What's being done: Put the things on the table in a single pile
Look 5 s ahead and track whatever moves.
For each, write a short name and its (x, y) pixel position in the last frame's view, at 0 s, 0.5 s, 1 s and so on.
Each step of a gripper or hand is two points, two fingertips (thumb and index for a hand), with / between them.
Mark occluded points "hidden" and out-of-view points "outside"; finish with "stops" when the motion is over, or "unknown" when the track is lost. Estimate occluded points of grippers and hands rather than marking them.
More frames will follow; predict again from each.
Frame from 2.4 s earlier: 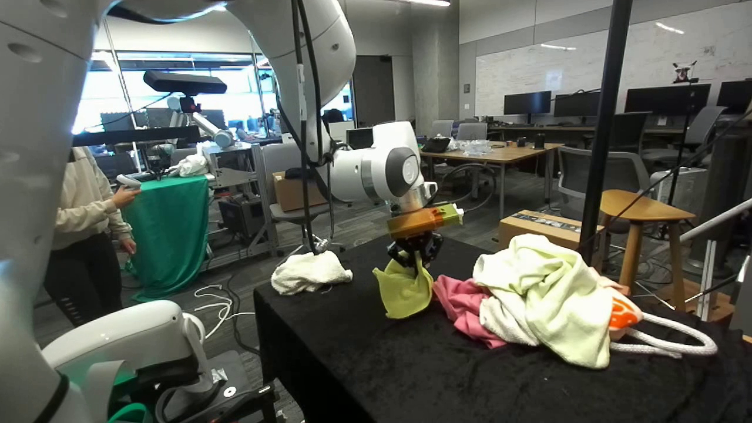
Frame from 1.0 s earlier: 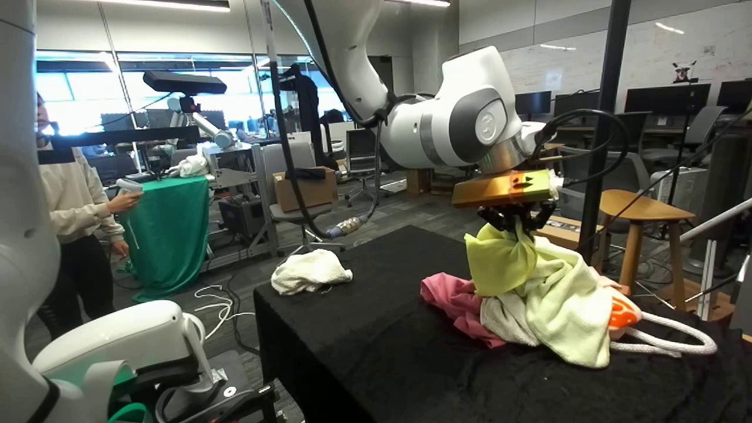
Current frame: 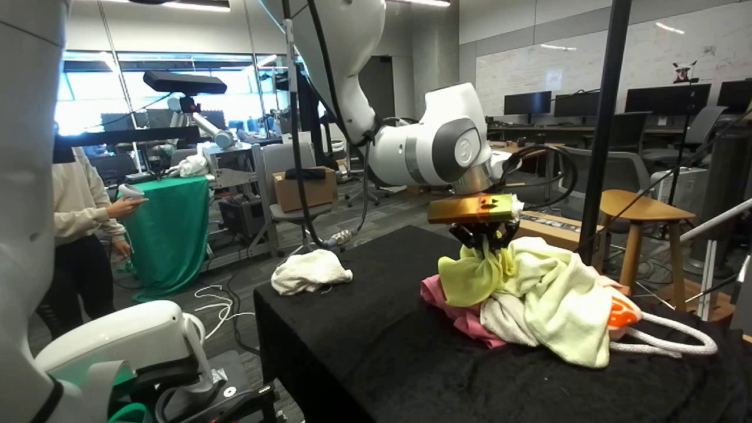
hand on the left: (134, 199)/(148, 201) (133, 196)/(148, 198) (135, 175)/(152, 177) (137, 175)/(153, 177) (138, 174)/(154, 177) (135, 175)/(150, 179) (122, 181)/(136, 185) (124, 183)/(138, 189) (128, 184)/(142, 191) stops
hand on the right: (130, 249)/(128, 257) (129, 250)/(127, 258) (132, 249)/(129, 257) (132, 247)/(130, 255) (133, 245)/(131, 253) (128, 243)/(126, 251) (110, 242)/(107, 250) (111, 240)/(108, 249) (116, 239)/(114, 248) (119, 238)/(118, 247) (122, 237)/(121, 246)
gripper: (496, 261)/(489, 261) (514, 271)/(487, 270) (535, 259)/(488, 258) (543, 223)/(494, 227) (527, 208)/(480, 213) (462, 211)/(423, 216) (407, 244)/(372, 247) (371, 270)/(336, 271) (361, 273)/(330, 267) (345, 279)/(318, 268) (330, 271)/(306, 257)

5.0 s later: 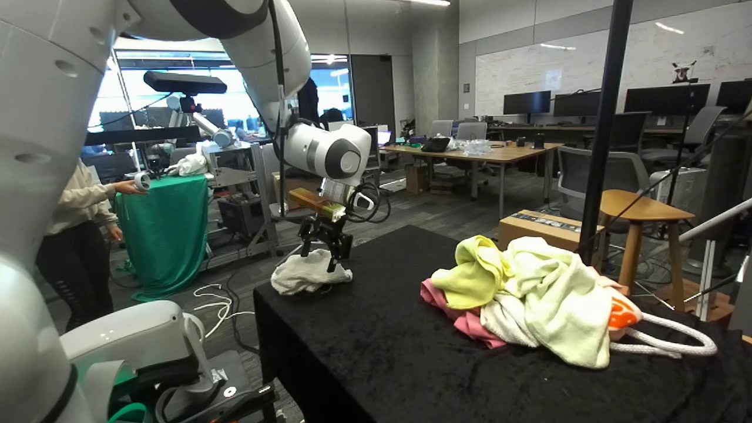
white towel: (309, 271) (309, 271) (309, 271) (309, 271) (307, 272) (308, 270) (312, 266) (321, 254) (343, 248) (408, 256) (439, 254)
hand on the left: (133, 183)/(146, 190) (131, 185)/(142, 192) (126, 186)/(137, 194) (125, 187)/(136, 195) (126, 184)/(138, 191) (128, 175)/(140, 181) (130, 166)/(143, 171) (134, 165)/(149, 172) (140, 166)/(156, 173) (146, 167)/(164, 174) (149, 170)/(165, 175)
gripper: (330, 271)/(306, 257) (326, 263)/(305, 247) (318, 270)/(299, 252) (309, 277)/(289, 260) (306, 280)/(290, 268) (303, 277)/(299, 274) (311, 262)/(309, 261) (325, 242)/(322, 241) (357, 232)/(354, 231) (426, 219)/(422, 218) (489, 203)/(484, 202)

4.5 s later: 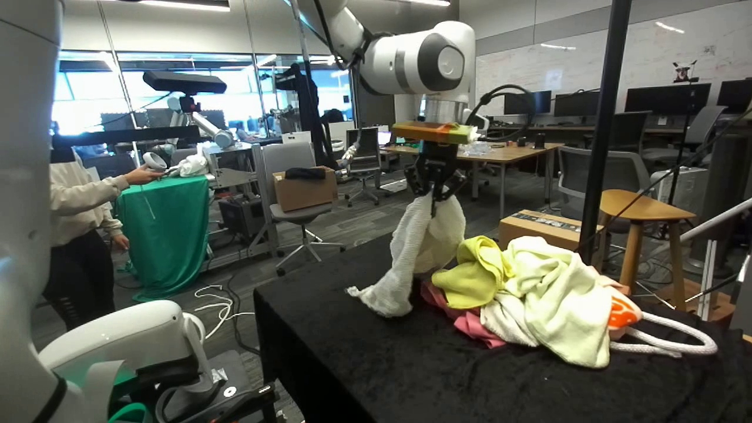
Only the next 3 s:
yellow cloth: (474, 273) (480, 273) (486, 274) stops
white towel: (412, 256) (441, 254) (469, 251) (485, 250) (486, 256) stops
hand on the left: (147, 167)/(165, 174) (149, 170)/(165, 175) (151, 174)/(165, 177) (146, 172)/(163, 176) (123, 156)/(142, 161) outside (43, 129)/(53, 123)
gripper: (431, 218)/(427, 217) (491, 202)/(486, 202) (513, 191)/(508, 191) (544, 197)/(534, 197) (581, 197)/(541, 197) (567, 185)/(511, 184) (491, 176)/(439, 173)

